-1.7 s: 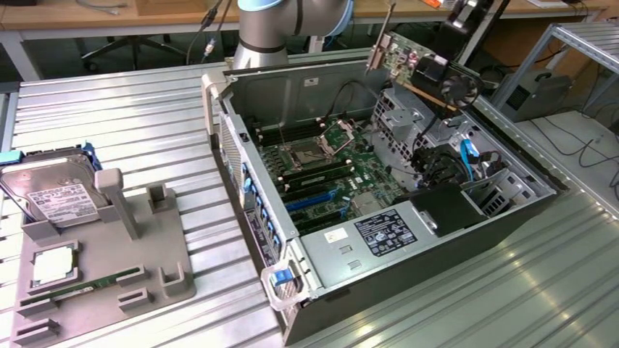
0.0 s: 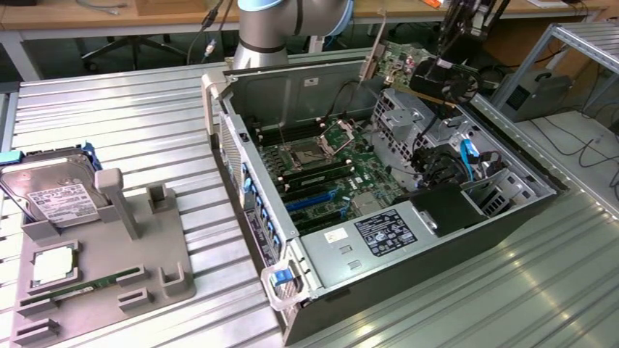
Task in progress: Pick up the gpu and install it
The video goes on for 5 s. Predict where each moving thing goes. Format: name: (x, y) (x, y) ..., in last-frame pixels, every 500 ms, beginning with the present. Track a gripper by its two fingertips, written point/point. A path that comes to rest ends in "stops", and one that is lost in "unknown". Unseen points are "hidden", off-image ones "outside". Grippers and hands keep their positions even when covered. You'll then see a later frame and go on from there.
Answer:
graphics card with black fan: (422, 72) (421, 73) (419, 74) (419, 75) (419, 76) (418, 78) (418, 80) (417, 81) (417, 81) (411, 82) (406, 83)
gripper: (435, 70)/(435, 77) (434, 71)/(435, 78) (433, 71)/(436, 79) (432, 72)/(436, 79) (431, 73)/(436, 81) (429, 74)/(436, 82) (429, 75)/(436, 83) (428, 75)/(436, 82) (427, 75)/(435, 83) (424, 76)/(431, 83) (419, 77)/(427, 84)

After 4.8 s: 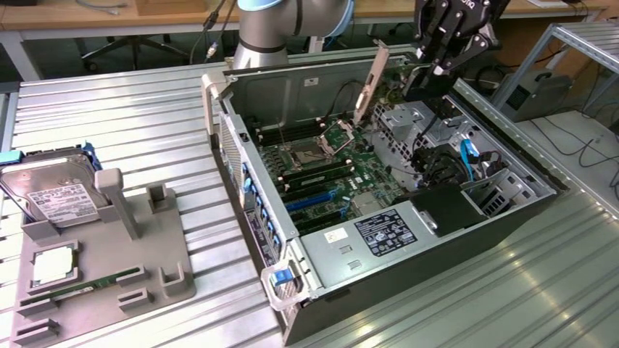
graphics card with black fan: (408, 82) (402, 83) (396, 84) (390, 85) (381, 87) (374, 90) (370, 94) (369, 95) (368, 99) (366, 105) (363, 111)
gripper: (419, 77)/(427, 84) (419, 76)/(427, 84) (414, 77)/(421, 85) (403, 79)/(410, 87) (392, 81)/(399, 89) (386, 84)/(393, 92) (383, 88)/(389, 96) (383, 88)/(389, 96) (381, 92)/(388, 100) (378, 98)/(385, 106) (376, 104)/(383, 112)

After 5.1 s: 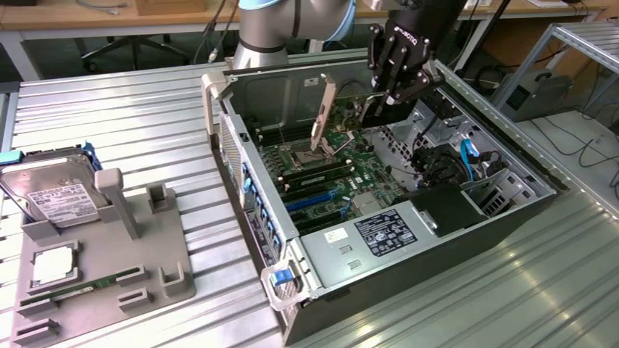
graphics card with black fan: (363, 112) (361, 118) (359, 124) (357, 129) (355, 133) (352, 138) (348, 143) (345, 147) (342, 151) (338, 156) (334, 160)
gripper: (376, 105)/(382, 113) (374, 110)/(380, 118) (371, 116)/(378, 124) (370, 122)/(375, 129) (368, 126)/(374, 134) (365, 130)/(371, 138) (360, 135)/(366, 143) (357, 139)/(363, 147) (353, 144)/(358, 152) (347, 150)/(353, 158) (343, 155)/(348, 163)

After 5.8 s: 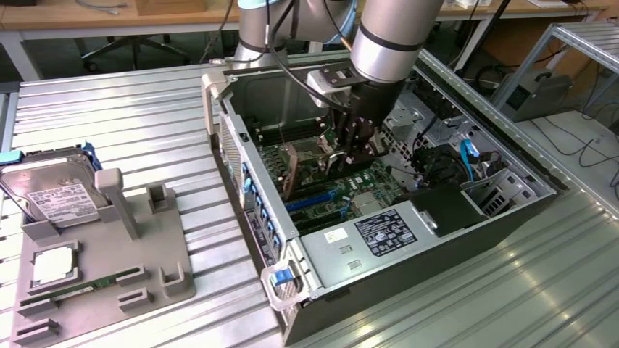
graphics card with black fan: (329, 167) (326, 170) (324, 172) (322, 174) (321, 175) (319, 177) (316, 178) (314, 179) (312, 180) stops
gripper: (340, 159)/(345, 167) (339, 163)/(343, 171) (334, 164)/(339, 172) (335, 167)/(340, 175) (331, 169)/(336, 177) (330, 171)/(335, 179) (328, 172)/(333, 180) (325, 173)/(329, 182) stops

